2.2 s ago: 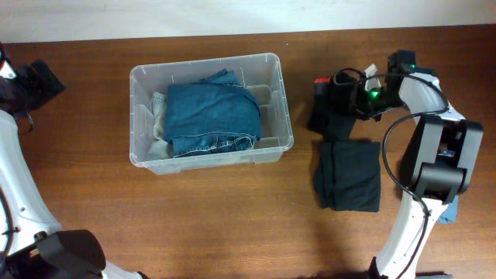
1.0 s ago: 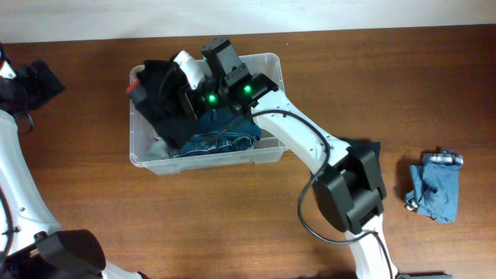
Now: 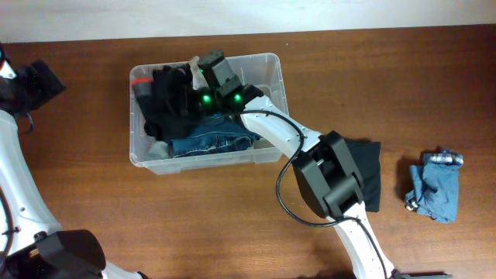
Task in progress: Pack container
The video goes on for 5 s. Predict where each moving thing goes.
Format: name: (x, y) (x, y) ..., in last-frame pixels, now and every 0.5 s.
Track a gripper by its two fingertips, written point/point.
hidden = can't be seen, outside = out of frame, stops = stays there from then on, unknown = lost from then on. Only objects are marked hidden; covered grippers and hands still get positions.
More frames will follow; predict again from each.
plain black folded garment: (348, 174) (348, 174) (348, 174) (348, 174) (348, 174) (337, 172) (334, 171) (337, 171) (340, 171) (340, 170) (333, 177)
robot's right gripper: (162, 105)/(166, 106) (169, 103)/(189, 100) (290, 53)/(321, 60) (358, 118)/(383, 138) (351, 159)/(374, 179) (342, 165)/(354, 177) (339, 163)/(355, 178) (347, 156)/(368, 174) (350, 137)/(369, 149) (352, 145)/(377, 156) (318, 163)/(339, 167)

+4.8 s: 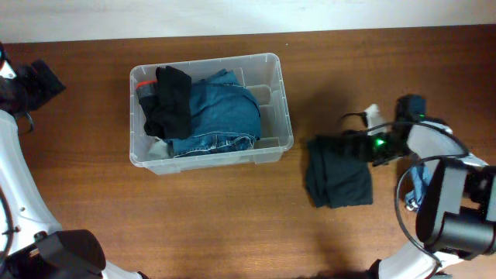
plain black folded garment: (339, 170) (322, 186) (318, 188) (325, 163) (325, 163) (308, 167) (308, 167) (349, 110) (252, 63) (219, 99) (220, 103)
robot's right gripper: (332, 149)/(356, 155) (317, 166)/(337, 170) (322, 162)/(330, 164) (341, 136)/(351, 151) (330, 146)/(347, 161) (323, 162)/(329, 168) (328, 164)/(328, 164) (352, 97)/(353, 97) (256, 66)/(256, 66) (215, 95)/(215, 95) (230, 107)/(243, 106)

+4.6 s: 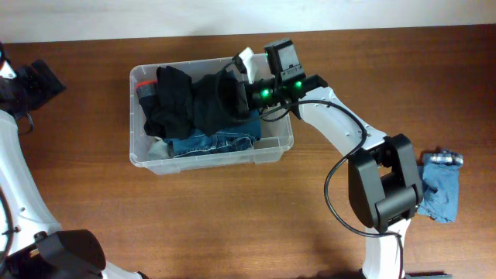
light blue garment with plaid trim: (436, 186) (436, 186) (436, 186) (436, 186) (436, 186) (433, 184) (382, 151) (307, 101) (255, 75) (259, 93) (261, 93)
robot's right gripper: (217, 103)/(217, 103) (246, 96)/(260, 94) (382, 62)/(408, 78) (481, 135)/outside (447, 164)/(467, 190) (433, 178)/(441, 190) (423, 152)/(423, 153) (342, 70)/(342, 70) (253, 78)/(253, 78) (259, 94)/(263, 94) (258, 62)/(280, 60)

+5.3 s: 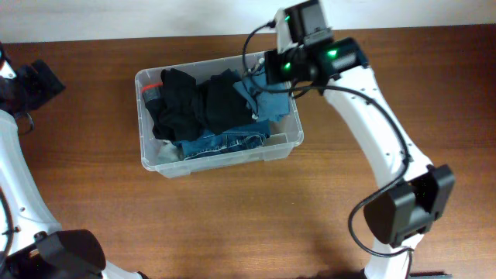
robot's right gripper: (266, 74)/(266, 73) (249, 112)/(250, 112) (232, 82)/(263, 71) (263, 65)/(303, 40) (421, 79)/(493, 65) (461, 88)/outside (402, 130)/(452, 131) (357, 183)/(400, 177) (347, 190)/(386, 183) stops

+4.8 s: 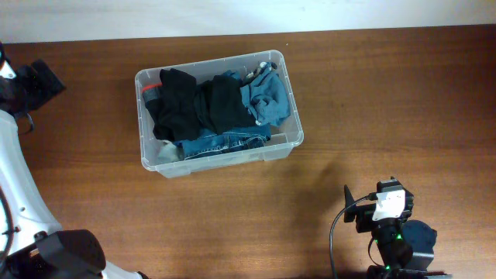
robot's left gripper: (16, 109)/(53, 82) (3, 107)/(45, 78) outside/(40, 119) (100, 155)/(144, 149) (118, 180)/(160, 177) (122, 184)/(162, 182) stops

